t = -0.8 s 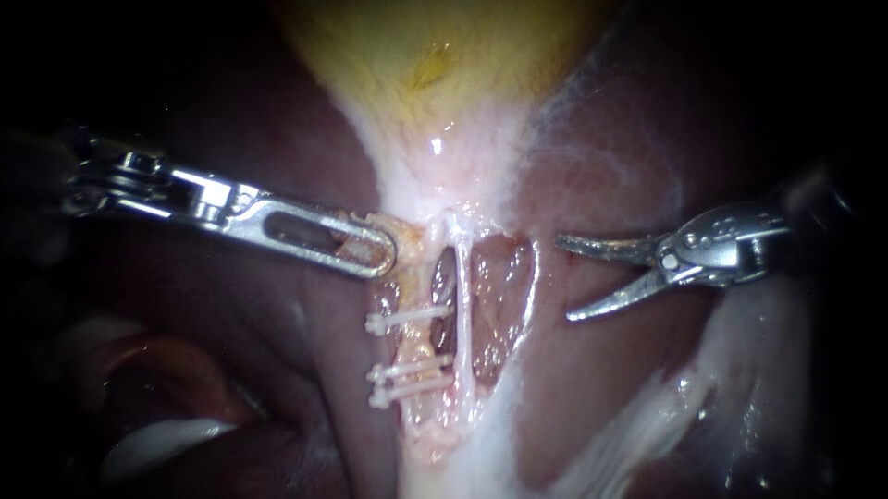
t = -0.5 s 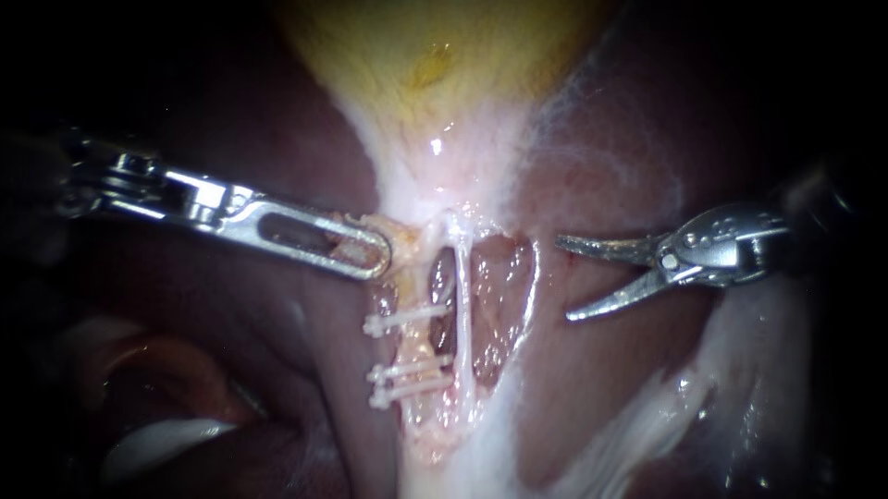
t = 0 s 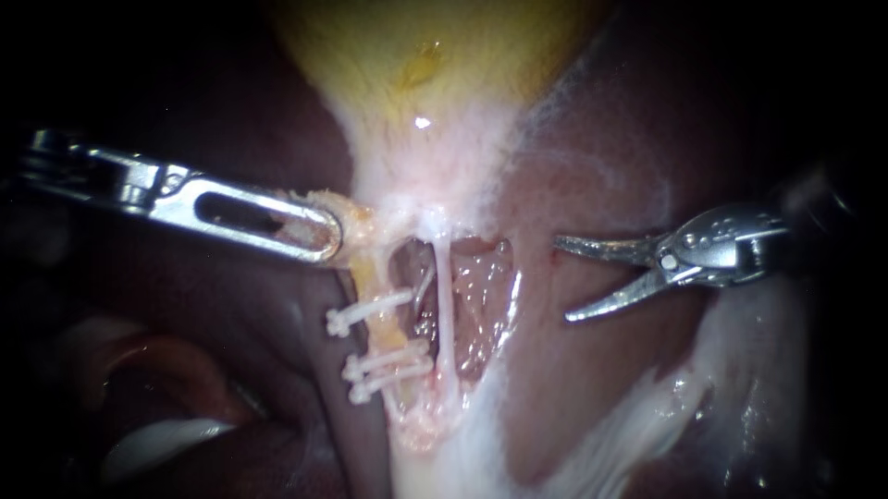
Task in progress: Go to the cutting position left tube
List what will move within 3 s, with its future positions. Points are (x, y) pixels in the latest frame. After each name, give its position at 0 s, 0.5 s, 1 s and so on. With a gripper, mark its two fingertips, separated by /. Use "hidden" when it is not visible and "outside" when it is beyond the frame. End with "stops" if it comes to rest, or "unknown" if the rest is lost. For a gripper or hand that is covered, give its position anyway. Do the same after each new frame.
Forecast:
right gripper: (554, 241)/(565, 317) (499, 265)/(507, 340) (445, 288)/(450, 362) (415, 305)/(412, 376) (380, 316)/(370, 381) (354, 313)/(343, 377) (308, 313)/(307, 376)

